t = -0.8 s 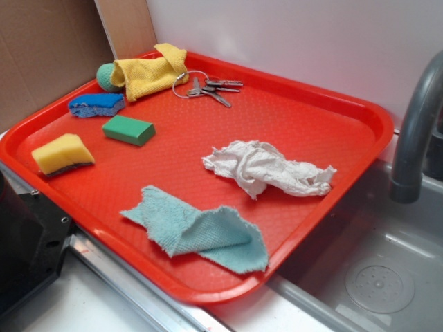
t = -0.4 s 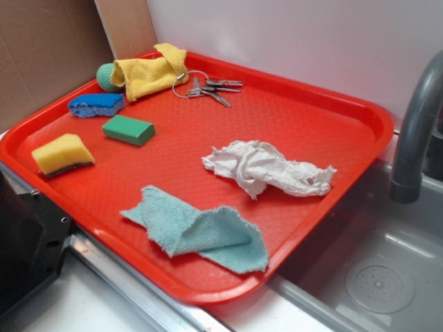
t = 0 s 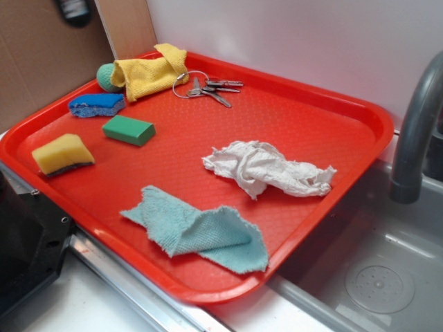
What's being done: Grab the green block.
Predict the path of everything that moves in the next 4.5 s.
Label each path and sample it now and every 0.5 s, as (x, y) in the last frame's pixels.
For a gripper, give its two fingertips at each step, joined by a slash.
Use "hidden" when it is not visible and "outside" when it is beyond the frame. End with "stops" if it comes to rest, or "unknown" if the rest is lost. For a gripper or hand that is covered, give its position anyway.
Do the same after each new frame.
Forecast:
green block: (129, 130) (129, 130) (129, 130) (129, 130) (130, 129) (131, 128) (132, 126) (129, 122) (100, 45) hidden
robot's right gripper: (94, 17)/(104, 28) (180, 37)/(174, 56) (159, 29)/(147, 60) (118, 105)/(100, 135) (130, 123)/(112, 152) (140, 112)/(124, 142) (149, 119)/(135, 146) (146, 124)/(142, 145) (129, 37)/(149, 52) outside

